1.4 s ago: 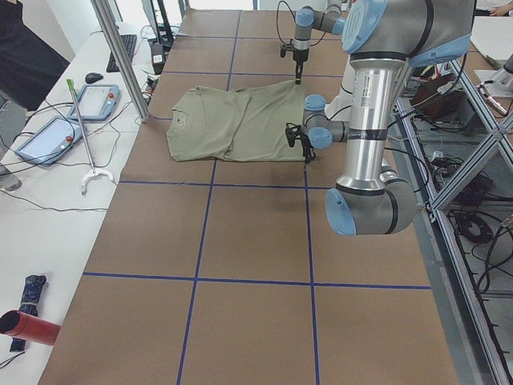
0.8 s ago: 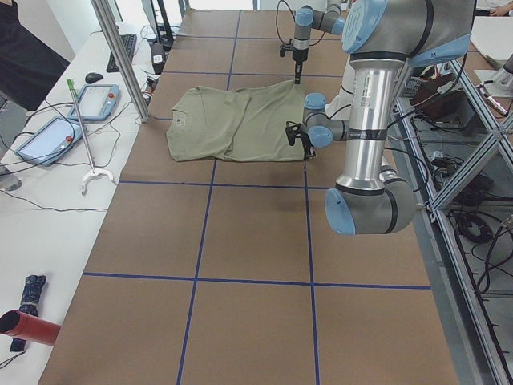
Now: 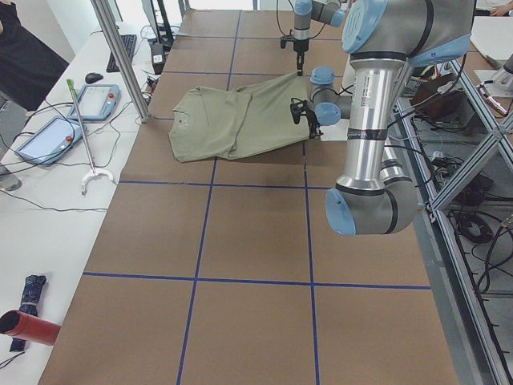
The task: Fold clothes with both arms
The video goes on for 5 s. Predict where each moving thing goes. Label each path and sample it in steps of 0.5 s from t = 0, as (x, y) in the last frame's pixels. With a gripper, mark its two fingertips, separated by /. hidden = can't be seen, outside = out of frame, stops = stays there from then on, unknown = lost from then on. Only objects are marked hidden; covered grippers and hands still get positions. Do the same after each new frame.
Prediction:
olive green shirt: (242, 120) (247, 120) (253, 120) (258, 120) (251, 120) (244, 121) (240, 122) stops
robot's left gripper: (312, 138)/(311, 138) (329, 121)/(329, 120) (336, 115)/(336, 114) (318, 115)/(318, 115) (292, 119)/(291, 118) (276, 118)/(276, 117) (256, 123)/(256, 123) (239, 128)/(239, 128) (228, 139)/(228, 139) (223, 143)/(223, 143) (215, 147)/(214, 147)
robot's right gripper: (300, 77)/(300, 76) (315, 70)/(315, 69) (321, 65)/(321, 65) (302, 64)/(302, 64) (276, 64)/(276, 64) (253, 59)/(254, 59) (241, 60)/(241, 60) (229, 65)/(230, 65) (219, 73)/(219, 73) stops

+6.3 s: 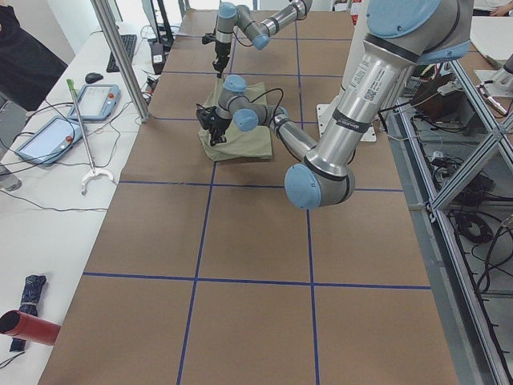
olive green shirt: (236, 123) (236, 123) (236, 123) (236, 124) (236, 124) (236, 124) (236, 124) (238, 122) (242, 117) (259, 108) (274, 100)
robot's left gripper: (212, 146)/(212, 145) (215, 147)/(210, 137) (217, 144)/(211, 128) (218, 139)/(212, 123) stops
robot's right gripper: (220, 78)/(220, 78) (217, 78)/(222, 75) (220, 77)/(227, 72) (246, 78)/(251, 72) (259, 86)/(263, 79) (262, 90)/(265, 83) (261, 90)/(263, 86) (262, 87)/(263, 87) (271, 78)/(271, 78) (291, 73)/(291, 73) (316, 73)/(316, 73)

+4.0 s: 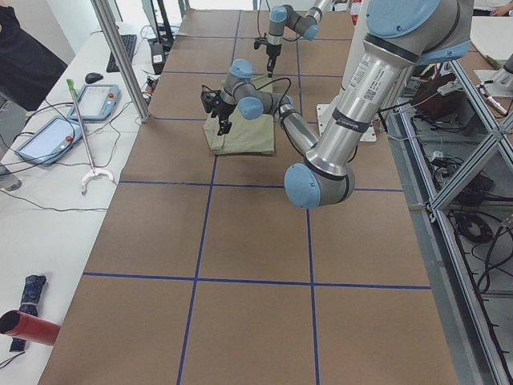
olive green shirt: (242, 117) (258, 108) (274, 100) (276, 100) (278, 100) stops
robot's left gripper: (219, 135)/(214, 119) (219, 136)/(214, 120) (219, 136)/(213, 120) (219, 136)/(213, 120) (228, 127)/(223, 110) (264, 125)/(257, 110) (282, 129)/(274, 115) (281, 137)/(273, 124) (282, 140)/(274, 127) (281, 137)/(276, 128) (279, 135)/(277, 132)
robot's right gripper: (270, 78)/(270, 78) (291, 73)/(291, 73) (316, 73)/(316, 73) (328, 76)/(327, 73) (315, 72)/(315, 66) (291, 64)/(293, 59) (282, 60)/(286, 56) stops

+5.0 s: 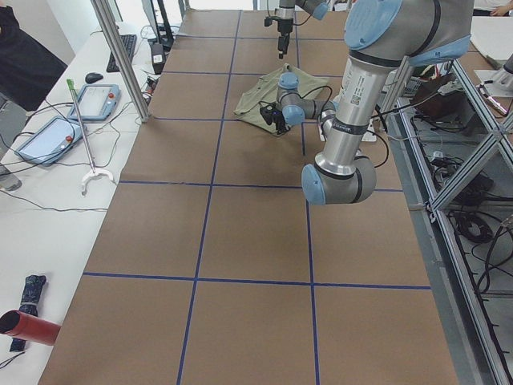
olive green shirt: (281, 99) (278, 100) (275, 101) (268, 106) (260, 111) (252, 113) (244, 116) (239, 117) stops
robot's left gripper: (279, 135)/(277, 131) (275, 133)/(275, 133) (259, 134)/(258, 133) (239, 137)/(239, 137) (221, 136)/(220, 136) (201, 137)/(200, 136) (187, 130)/(186, 130) (183, 129)/(182, 128) (182, 133)/(181, 119) (192, 138)/(192, 122) (212, 133)/(212, 117)
robot's right gripper: (281, 60)/(285, 56) (280, 58)/(284, 54) (280, 57)/(283, 54) (279, 57)/(283, 54) (279, 58)/(282, 55) (279, 59)/(282, 55) (278, 59)/(282, 56) (278, 59)/(281, 55) (278, 59)/(281, 55) (274, 64)/(278, 60) (270, 76)/(271, 69)

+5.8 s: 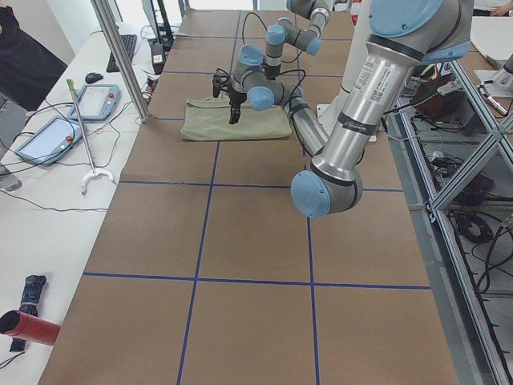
robot's right gripper: (271, 99)/(269, 88) (273, 106)/(270, 94) (275, 106)/(271, 93) (279, 105)/(274, 93) (280, 106)/(275, 93) (279, 104)/(274, 91) (276, 96)/(271, 83) (274, 90)/(270, 78) (267, 100)/(262, 90) (267, 106)/(262, 98) (270, 106)/(267, 101)

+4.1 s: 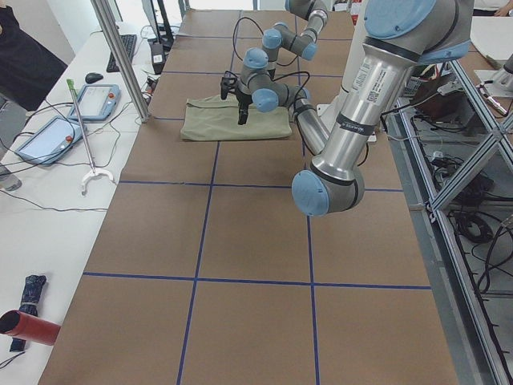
robot's right gripper: (266, 103)/(261, 92) (268, 107)/(263, 99) (270, 106)/(268, 101) (270, 106)/(267, 102) (269, 106)/(267, 102) (270, 107)/(268, 104) (269, 104)/(269, 104) (270, 98)/(270, 98) (272, 94)/(272, 94) (270, 92)/(268, 89) (259, 96)/(255, 86)

